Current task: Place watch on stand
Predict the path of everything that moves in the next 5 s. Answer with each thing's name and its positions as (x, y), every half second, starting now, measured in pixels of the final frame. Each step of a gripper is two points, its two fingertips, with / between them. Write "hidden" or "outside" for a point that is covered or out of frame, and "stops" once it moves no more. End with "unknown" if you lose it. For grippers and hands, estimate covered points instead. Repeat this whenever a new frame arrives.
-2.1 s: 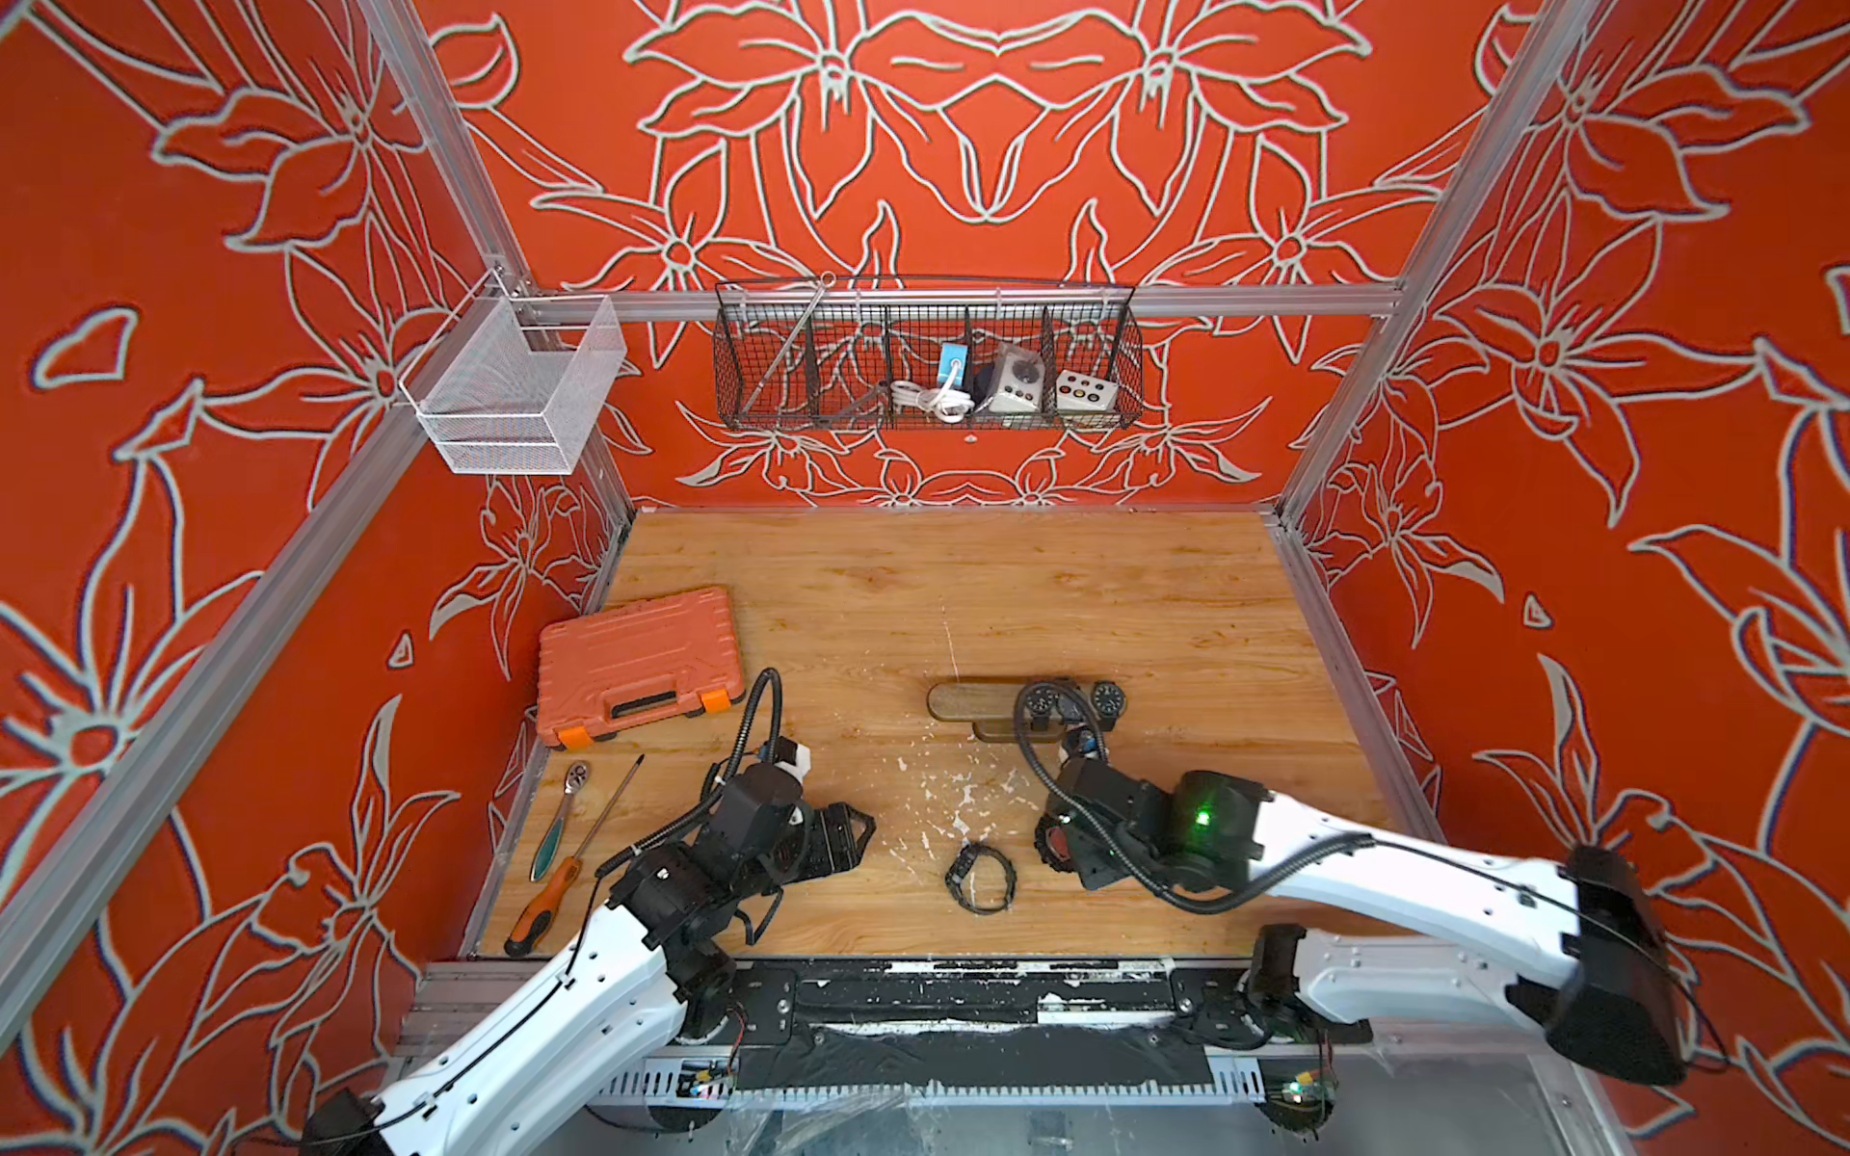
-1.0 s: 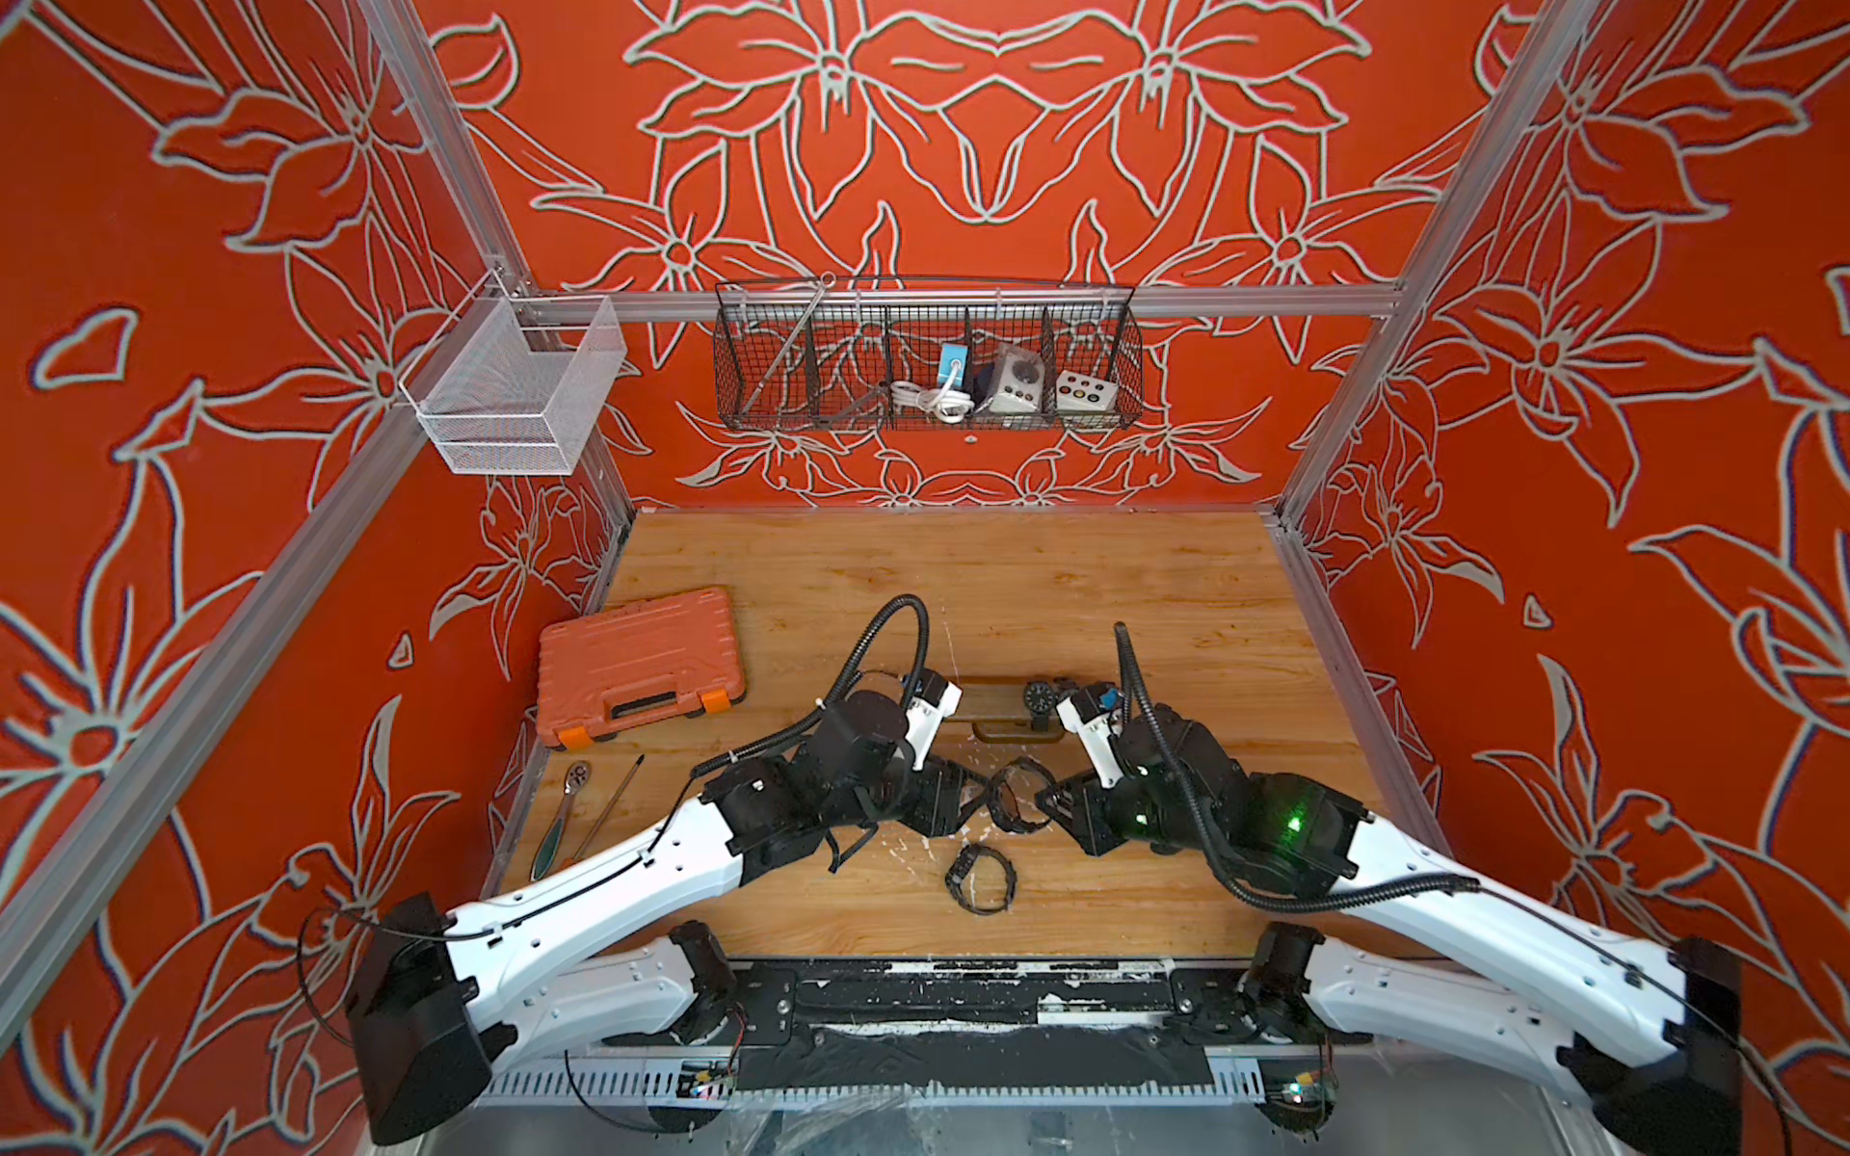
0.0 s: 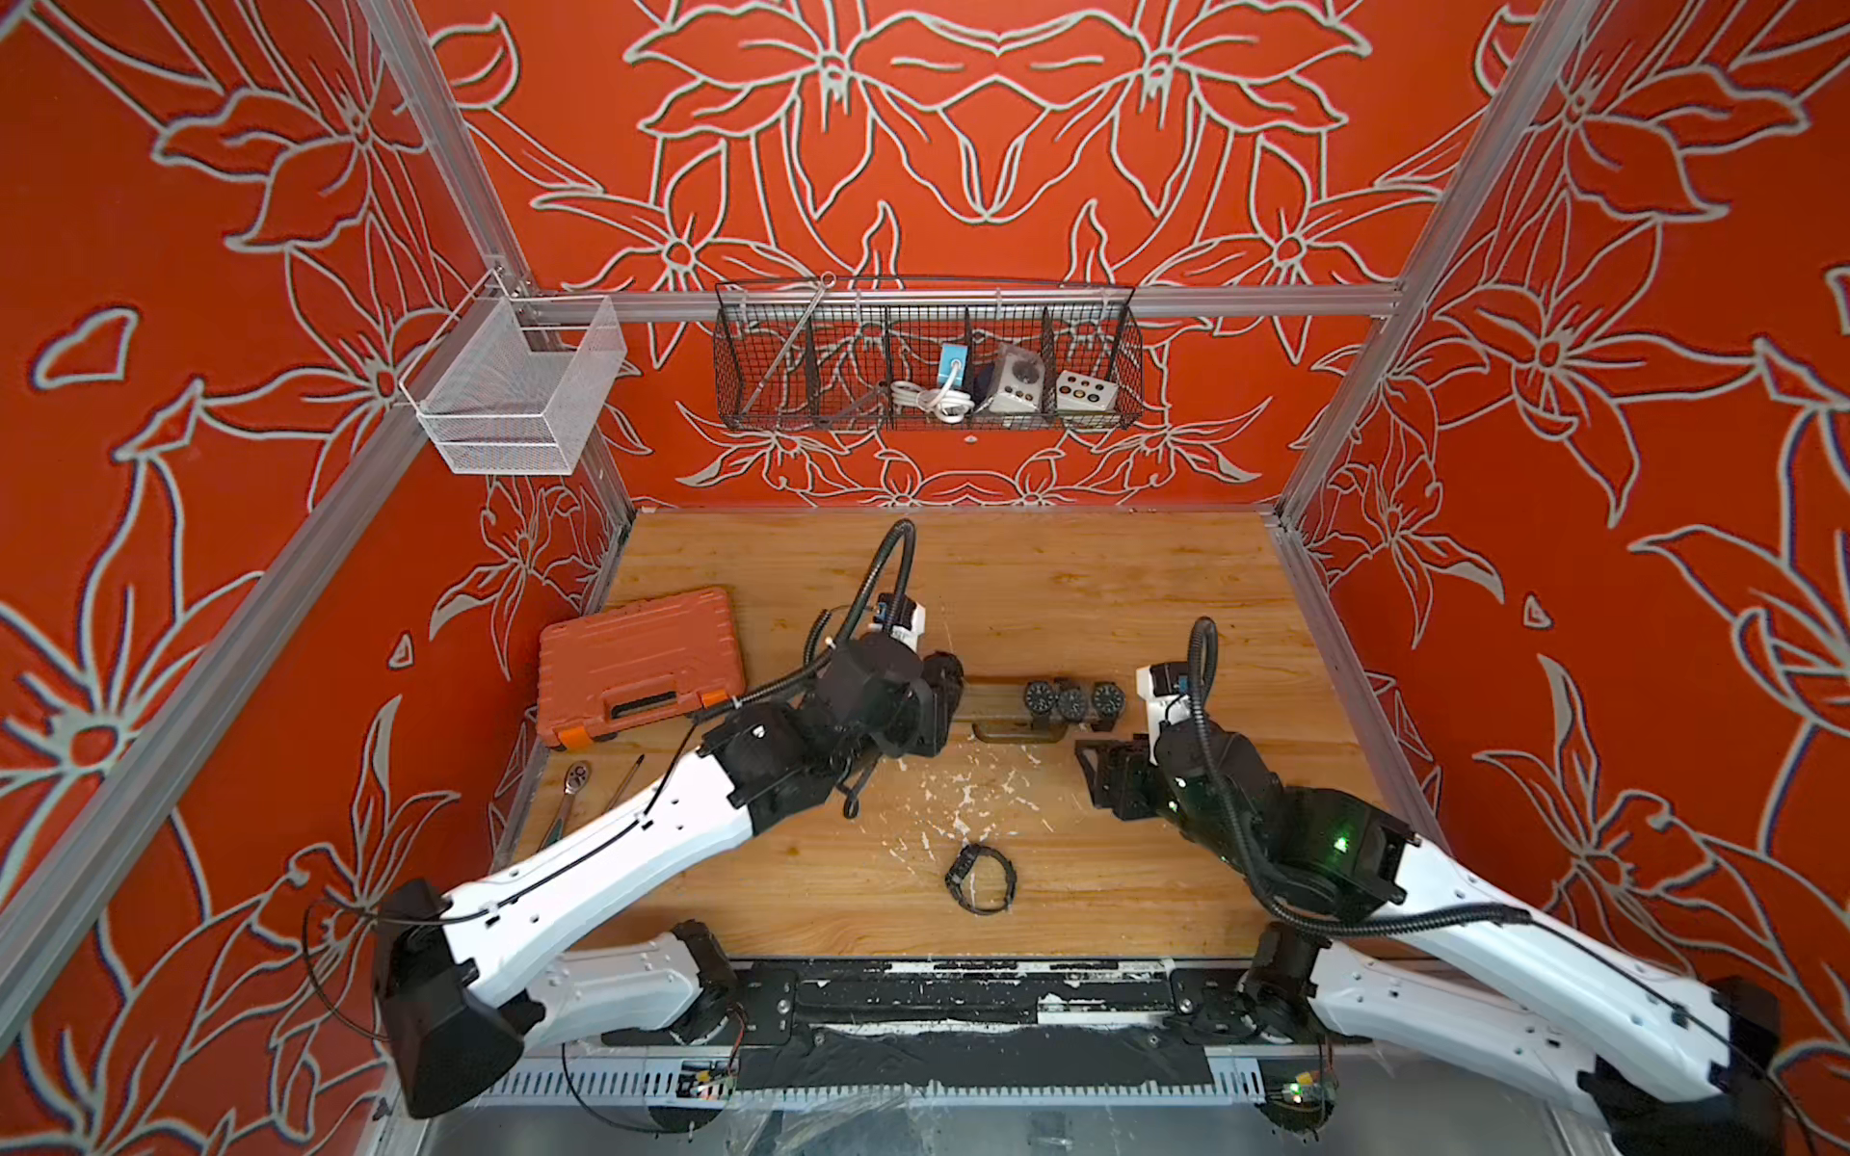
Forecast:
chunky dark watch with grey dial: (939, 688) (945, 694) (932, 689) (928, 682) (930, 682) (935, 684) (948, 687) (957, 689) (964, 690) (973, 691) (985, 693)
left gripper: (957, 673)/(945, 711) (966, 679)/(954, 714) (950, 677)/(939, 711) (945, 673)/(934, 705) (948, 673)/(936, 705) (953, 676)/(941, 707) (965, 679)/(954, 710) (974, 680)/(963, 712) (981, 681)/(970, 713) (990, 683)/(978, 715) (1002, 685)/(988, 717)
right gripper: (1075, 743)/(1093, 792) (1069, 743)/(1090, 795) (1099, 728)/(1110, 776) (1124, 705)/(1127, 749) (1124, 703)/(1127, 744) (1127, 693)/(1127, 731) (1118, 684)/(1118, 719) (1110, 680)/(1110, 715) (1103, 678)/(1103, 712) stops

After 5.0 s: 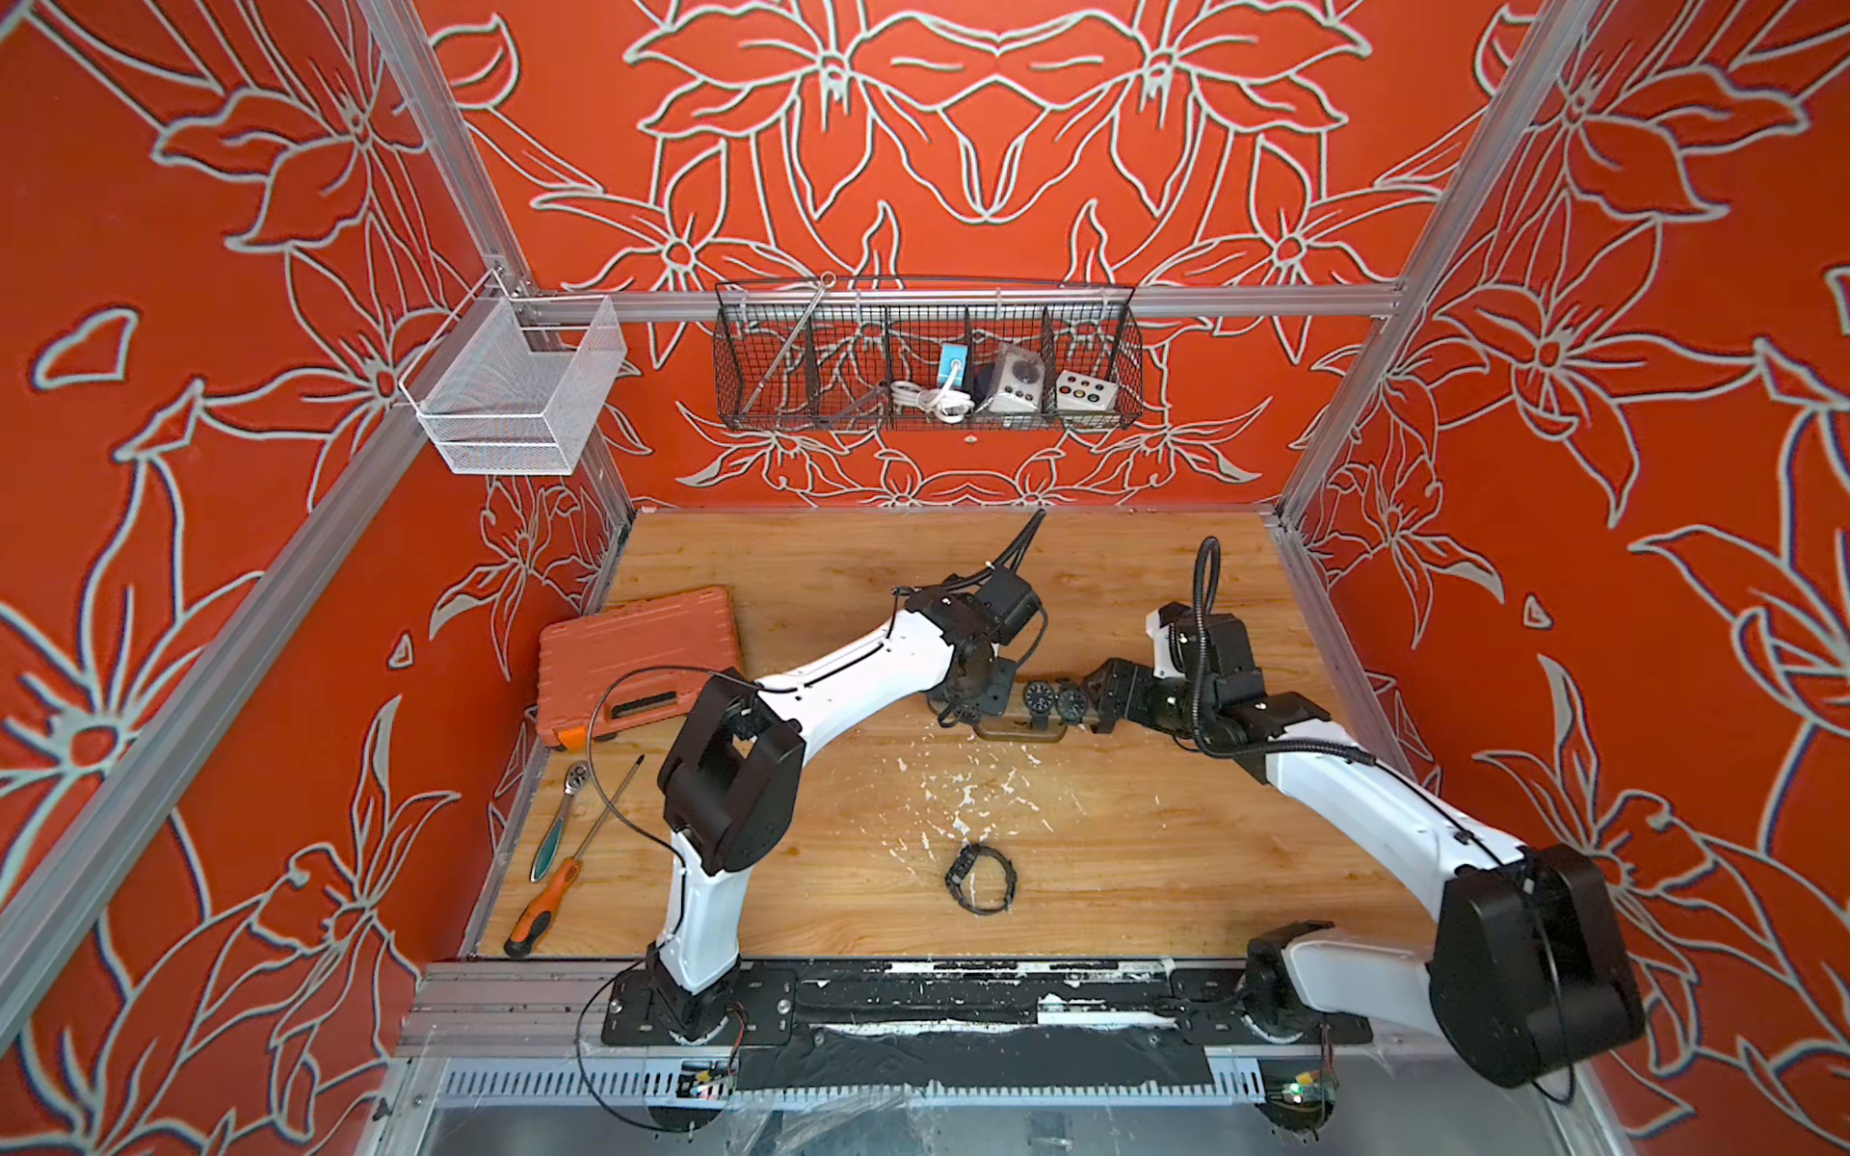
left gripper: (1003, 685)/(989, 717) (1009, 687)/(994, 719) (1020, 689)/(1004, 721) (1029, 691)/(1012, 722) (1036, 692)/(1020, 724) (1044, 695)/(1029, 727) (974, 743)/(963, 782) (899, 777)/(892, 823) (881, 795)/(871, 841) (884, 806)/(870, 849) (884, 809)/(868, 854)
right gripper: (1093, 676)/(1096, 711) (1093, 676)/(1096, 711) (1093, 676)/(1096, 711) (1093, 676)/(1096, 711) (1093, 676)/(1096, 711) (1096, 680)/(1099, 714) (1091, 721)/(1103, 759) (1064, 804)/(1083, 840) (1027, 845)/(1042, 883) (1005, 850)/(1017, 890) (1000, 848)/(1012, 886)

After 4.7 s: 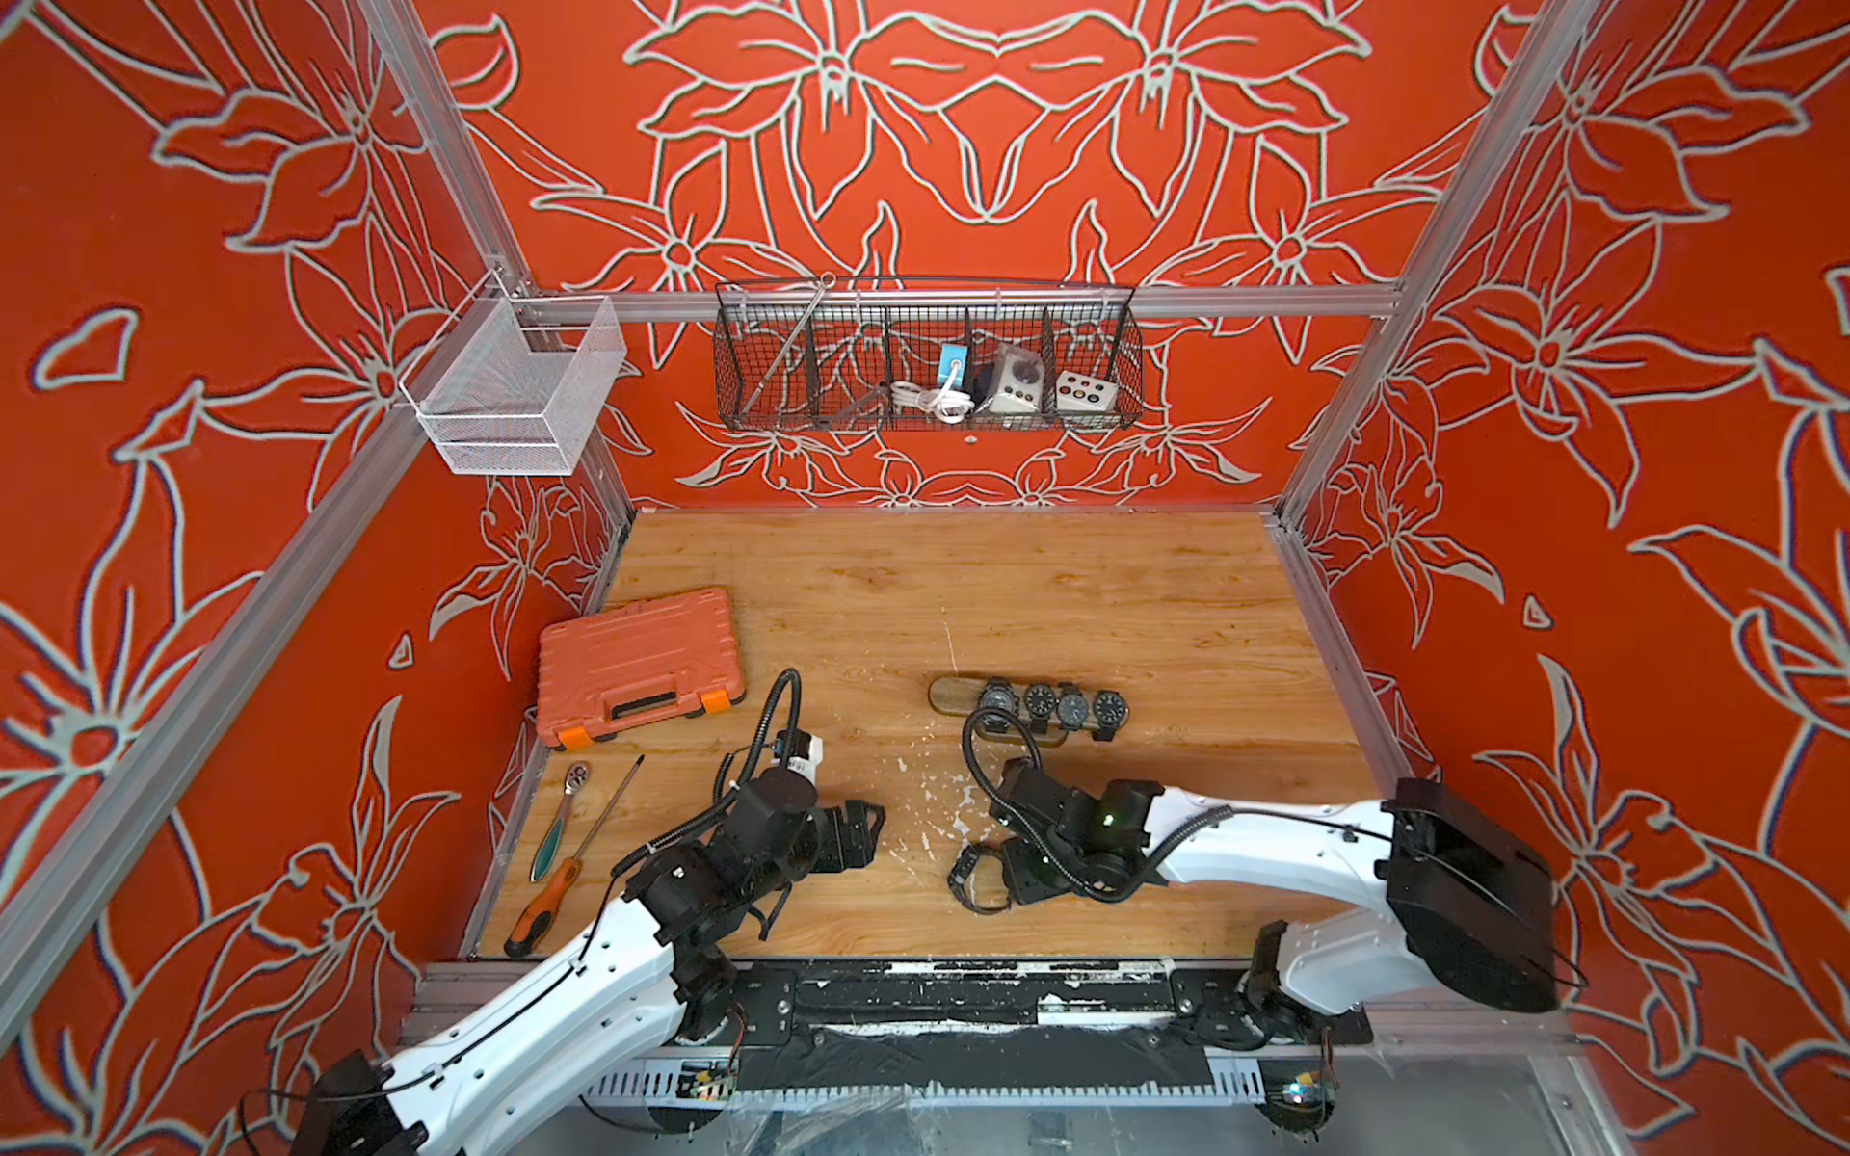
black watch with slim strap: (980, 879) (997, 873) (1012, 832) (1026, 798) (1000, 781) (976, 780) (963, 783) (957, 789) (948, 772) (917, 704) (915, 680)
left gripper: (884, 809)/(870, 850) (884, 809)/(867, 855) (890, 812)/(873, 853) (908, 806)/(882, 847) (939, 789)/(908, 832) (959, 786)/(941, 820) (963, 789)/(948, 818) (957, 789)/(942, 815) (954, 769)/(939, 798) (931, 696)/(919, 734) (934, 671)/(923, 706)
right gripper: (1000, 850)/(1012, 890) (1000, 847)/(1012, 884) (1026, 827)/(1035, 858) (1049, 801)/(1055, 832) (1023, 791)/(1031, 820) (999, 789)/(1010, 820) (989, 792)/(1000, 824) (983, 795)/(997, 829) (989, 792)/(1006, 829) (1071, 742)/(1078, 782) (1122, 707)/(1123, 746)

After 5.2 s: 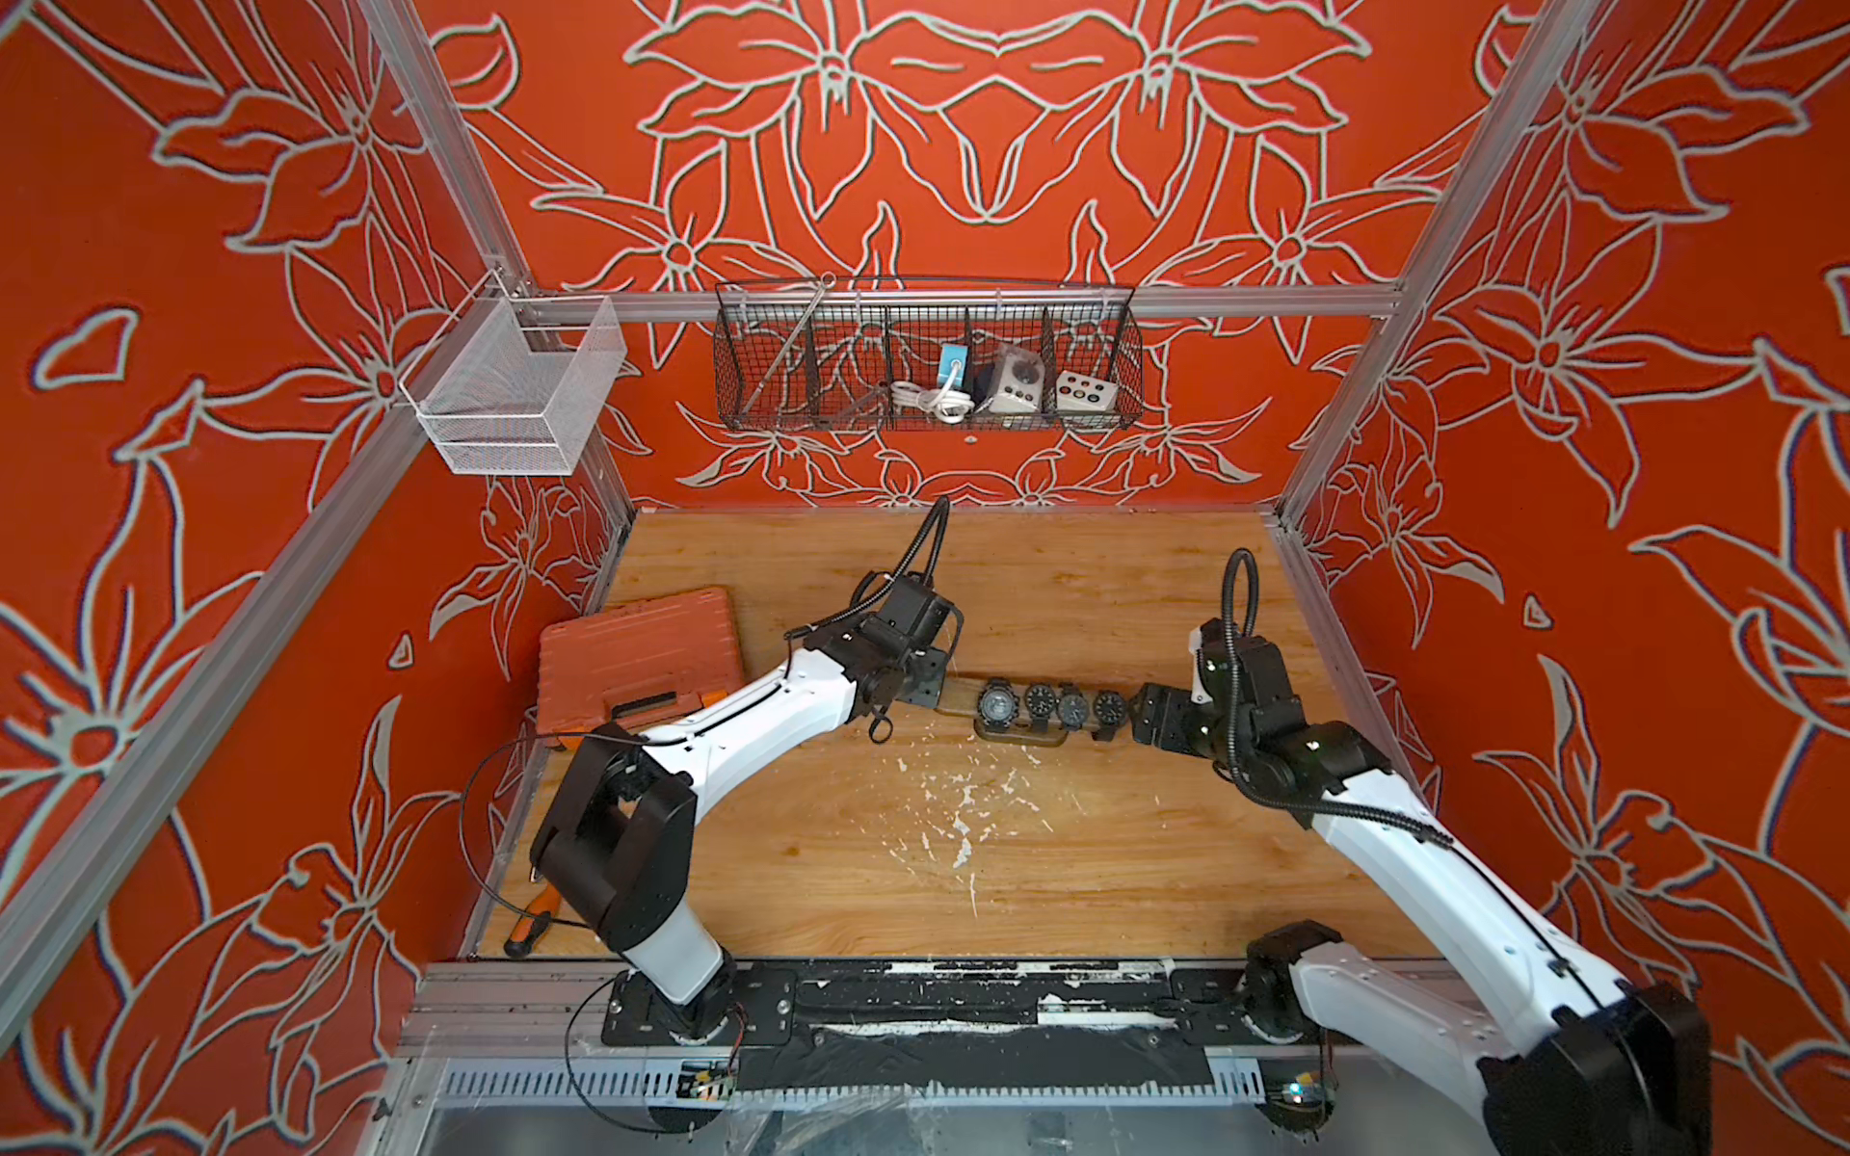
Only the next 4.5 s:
black watch with slim strap: (922, 682) (942, 688) (957, 696) stops
left gripper: (942, 673)/(931, 705) (963, 679)/(951, 711) (977, 688)/(963, 720) (980, 688)/(966, 722) (985, 688)/(968, 722) (981, 687)/(966, 724) (941, 676)/(935, 717) (862, 667)/(864, 708) (804, 675)/(805, 713) (795, 668)/(798, 711)
right gripper: (1133, 696)/(1133, 734) (1124, 685)/(1124, 720) (1101, 691)/(1107, 720) (1101, 691)/(1107, 720) (1104, 688)/(1110, 720) (1114, 687)/(1117, 720) (1142, 672)/(1142, 708) (1174, 655)/(1174, 693) (1189, 662)/(1189, 699) (1182, 673)/(1182, 711)

